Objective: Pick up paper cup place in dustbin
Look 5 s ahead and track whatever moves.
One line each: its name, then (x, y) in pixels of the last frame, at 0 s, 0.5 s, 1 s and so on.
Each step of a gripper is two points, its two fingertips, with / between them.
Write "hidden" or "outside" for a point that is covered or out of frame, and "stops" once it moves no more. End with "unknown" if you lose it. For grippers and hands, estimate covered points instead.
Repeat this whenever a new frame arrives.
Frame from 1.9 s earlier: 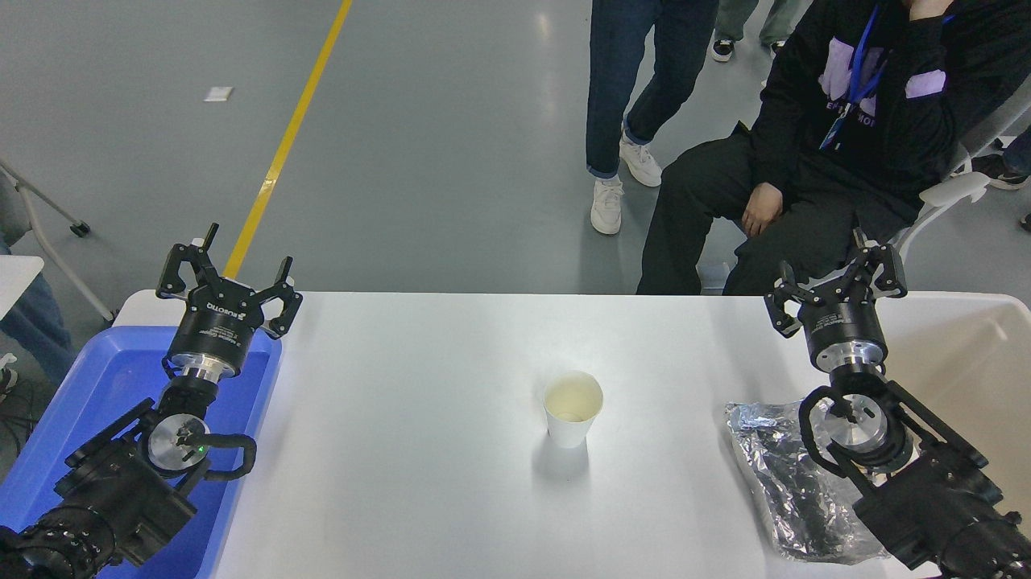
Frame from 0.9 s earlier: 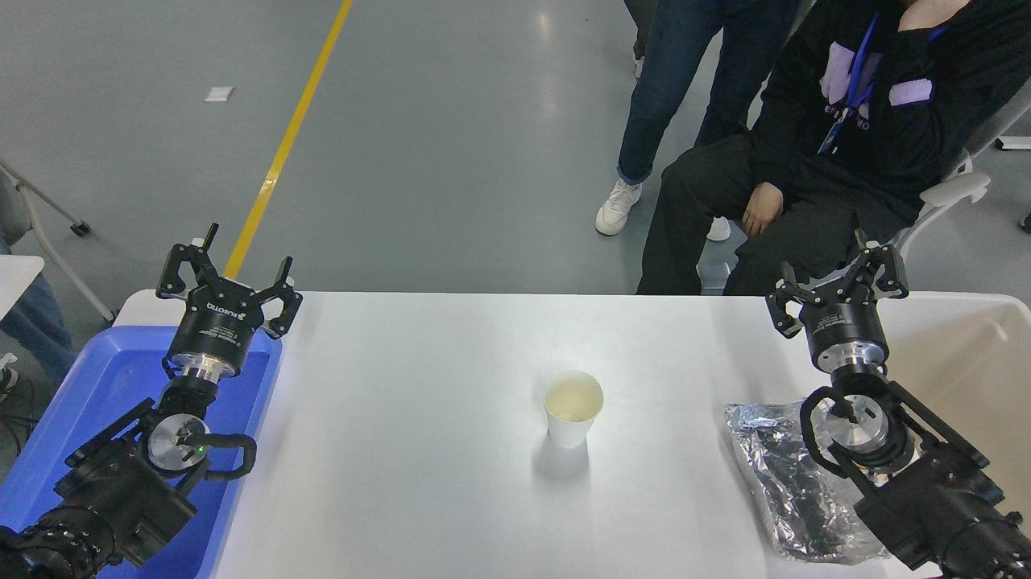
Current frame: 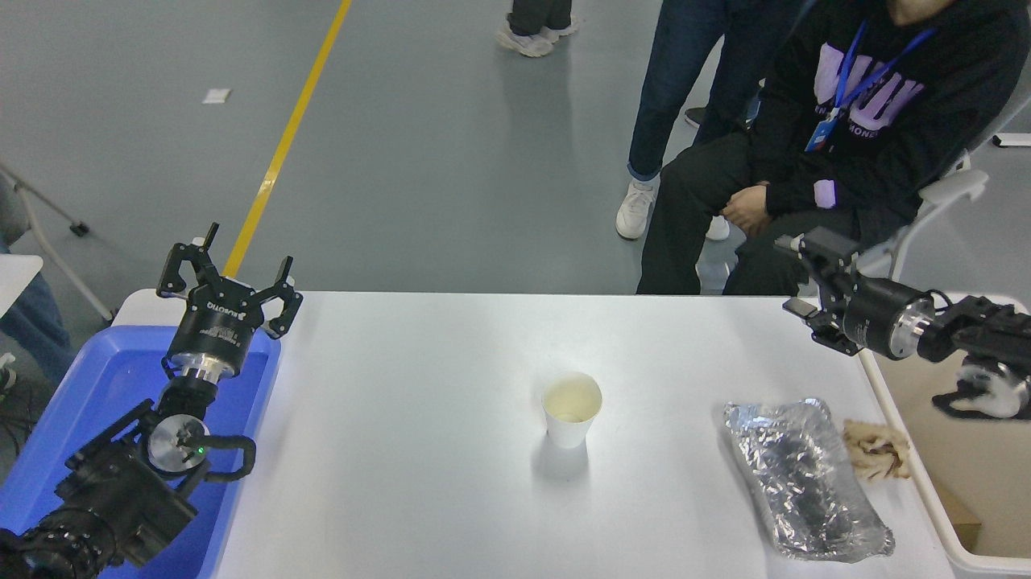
robot's right gripper: (769, 249)/(781, 304) (721, 273)/(779, 307) (692, 249)/(773, 259) (666, 245)/(751, 250) (619, 294)/(694, 290) (597, 331)/(661, 322) (599, 378)/(660, 375) (600, 397)/(659, 399) (589, 396)/(644, 403) (581, 397)/(636, 405) (582, 411)/(609, 416)

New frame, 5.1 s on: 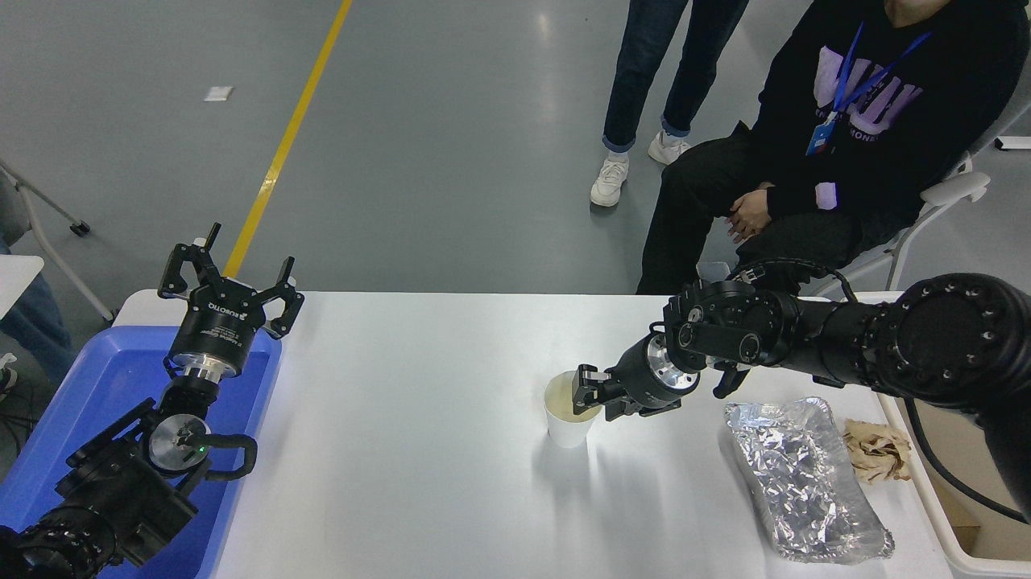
white paper cup: (572, 409) (565, 416) (565, 415) (585, 413) (612, 391) (662, 306) (728, 225) (825, 220) (999, 307) hidden (1015, 399)
robot's right gripper: (584, 415)/(604, 419) (592, 426)/(592, 426) (589, 430)/(589, 430) (612, 420)/(612, 420) (643, 398)/(643, 398) (701, 311)/(701, 311) (770, 233)/(770, 233) (865, 232)/(865, 232) outside outside outside

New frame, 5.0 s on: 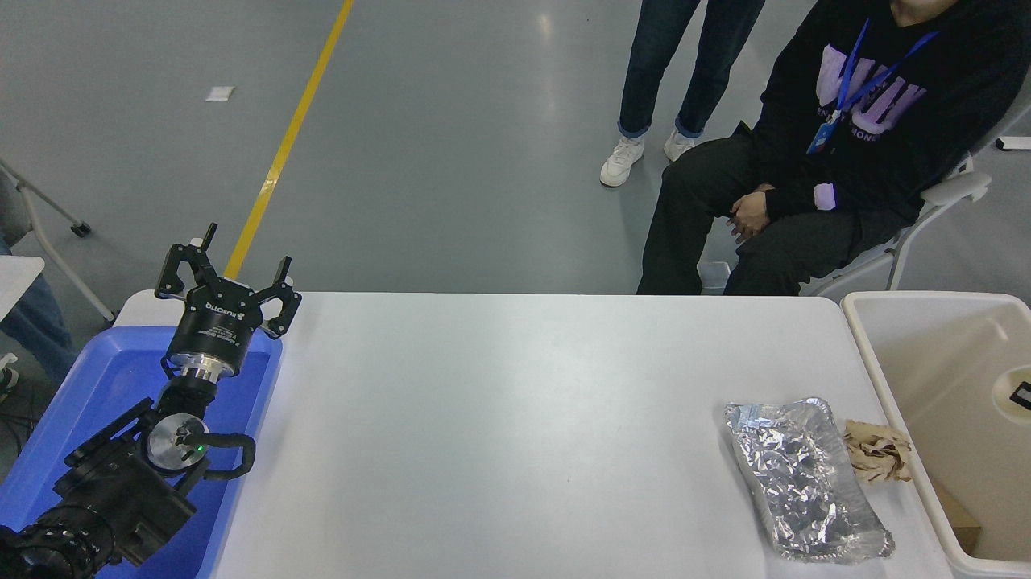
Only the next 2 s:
robot's right gripper: outside (1019, 414)/outside outside (991, 373)/outside (893, 354)/(977, 389)

